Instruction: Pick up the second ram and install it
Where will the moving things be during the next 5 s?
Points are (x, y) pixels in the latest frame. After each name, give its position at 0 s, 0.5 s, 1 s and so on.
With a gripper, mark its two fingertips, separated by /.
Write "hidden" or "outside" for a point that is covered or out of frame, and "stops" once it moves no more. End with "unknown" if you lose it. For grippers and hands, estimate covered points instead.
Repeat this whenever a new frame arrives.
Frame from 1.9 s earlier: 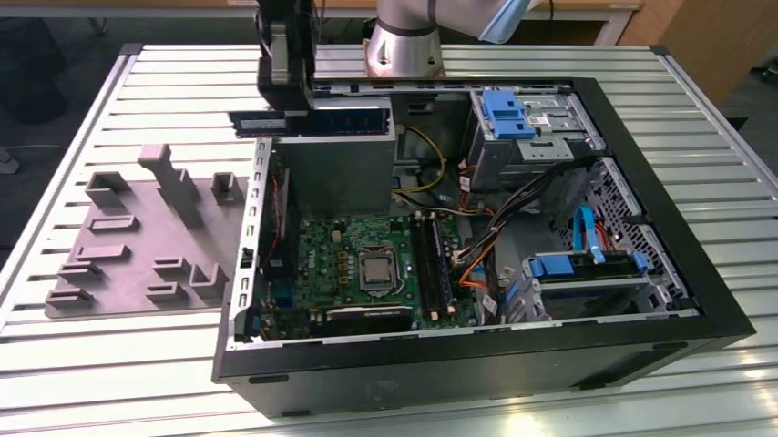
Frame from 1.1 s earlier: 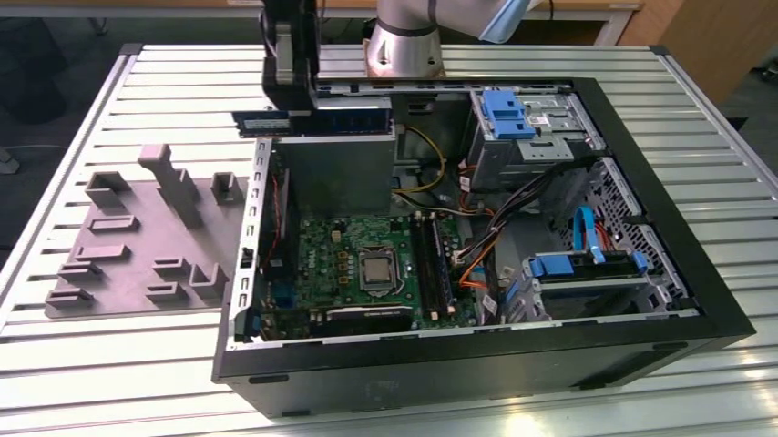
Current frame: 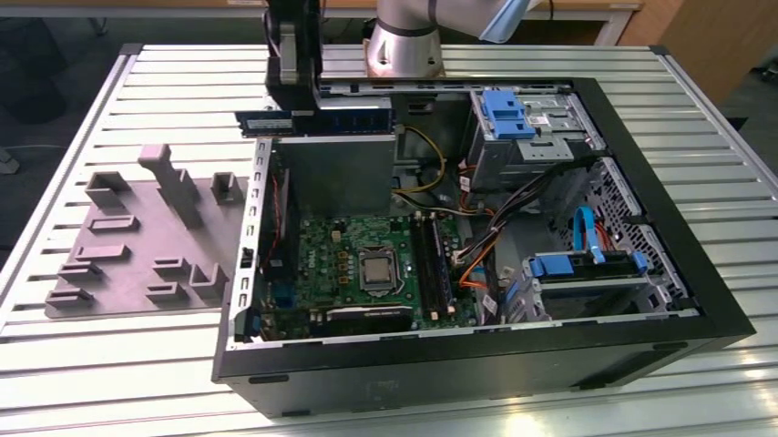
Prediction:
blue RAM stick: (315, 123) (317, 123) (320, 122) (325, 122) (330, 122) (336, 121) (344, 121) (351, 121) (359, 121) (368, 121) (378, 121)
gripper: (309, 131)/(309, 134) (311, 131)/(311, 134) (314, 131)/(314, 134) (319, 131)/(319, 134) (325, 130)/(325, 134) (331, 130)/(331, 134) (337, 130)/(337, 133) (344, 130)/(344, 133) (351, 130)/(351, 133) (360, 129)/(360, 133) (370, 129)/(370, 132)

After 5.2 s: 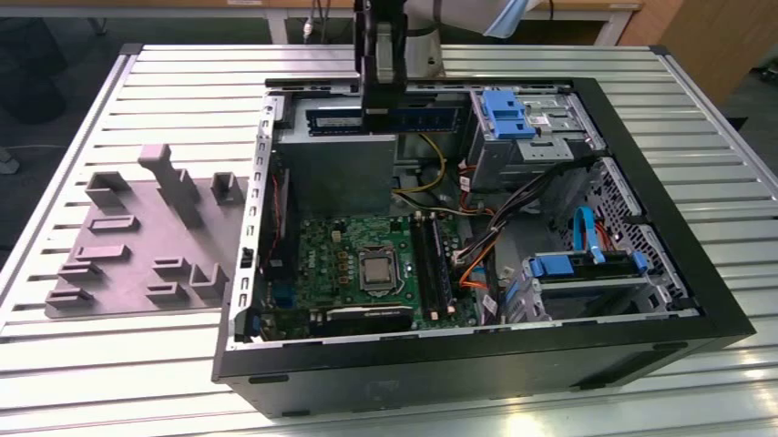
blue RAM stick: (382, 121) (395, 121) (409, 120) (424, 120) (439, 120) (447, 120) stops
gripper: (374, 129)/(374, 132) (387, 129)/(387, 132) (400, 128)/(400, 132) (413, 128)/(413, 131) (428, 128)/(429, 131) (438, 127)/(438, 131) stops

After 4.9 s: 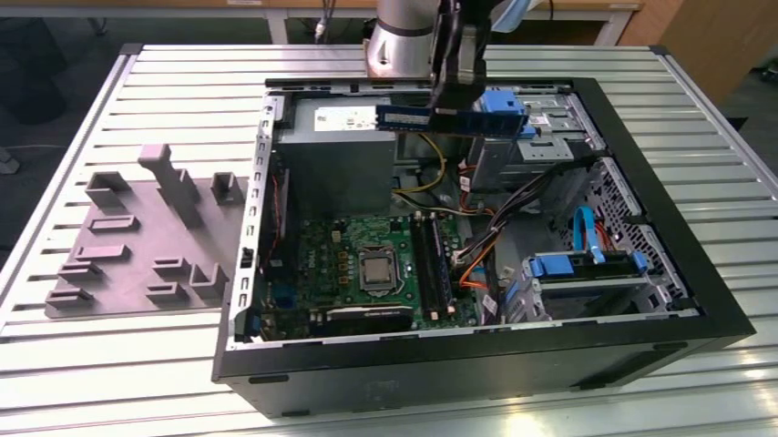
blue RAM stick: (451, 123) (451, 124) (451, 126) (451, 128) (450, 130) (450, 132) (450, 134) (450, 137) (449, 140) stops

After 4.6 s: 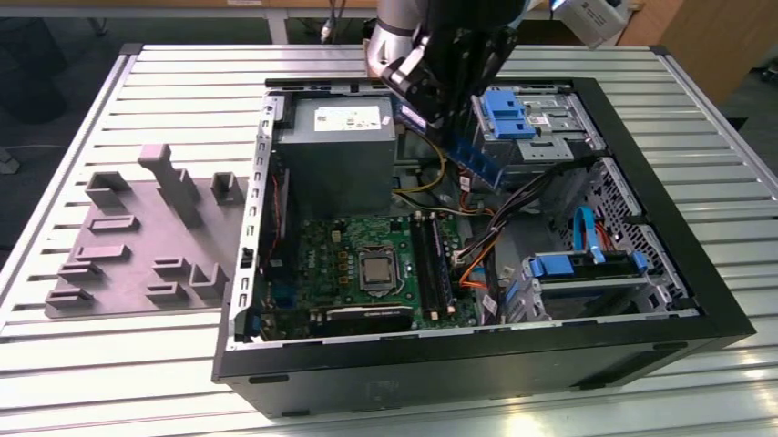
blue RAM stick: (449, 143) (448, 146) (447, 149) (447, 149) (447, 149) (447, 150) (447, 152) (446, 156) stops

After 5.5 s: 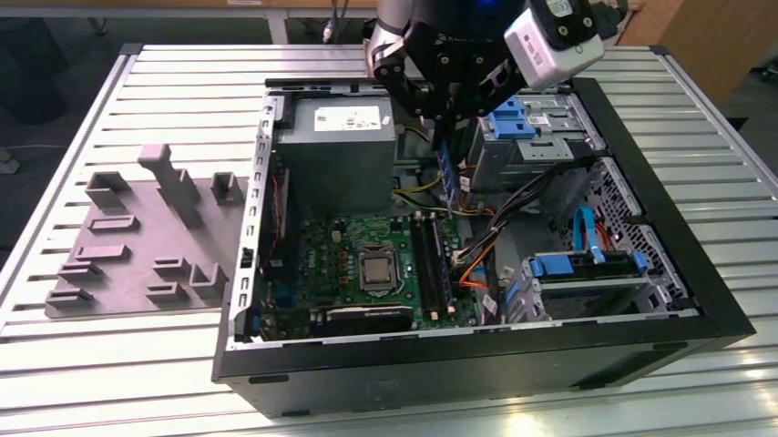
blue RAM stick: (444, 163) (444, 163) (443, 166) (442, 169) (442, 171) (442, 173) (441, 177) (440, 184) (439, 190) (438, 197) (438, 202)
gripper: (441, 149)/(437, 149) (441, 149)/(437, 149) (440, 152)/(436, 152) (439, 156)/(435, 156) (438, 160)/(434, 160) (438, 161)/(434, 161) (438, 161)/(434, 161) (437, 166)/(432, 166) (435, 172)/(431, 172) (434, 178)/(430, 178) (433, 184)/(429, 184)

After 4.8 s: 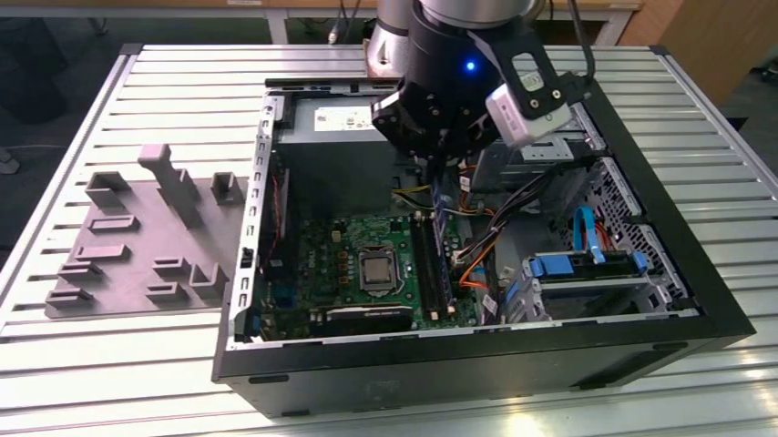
blue RAM stick: (438, 200) (438, 203) (438, 204) (437, 205) (437, 211) (436, 216) (435, 220) (435, 223) (434, 226) (434, 229) (433, 234)
gripper: (433, 182)/(430, 182) (433, 184)/(429, 184) (433, 184)/(429, 184) (433, 184)/(429, 184) (432, 186)/(429, 186) (431, 191)/(427, 191) (431, 196)/(427, 196) (430, 198)/(427, 199) stops

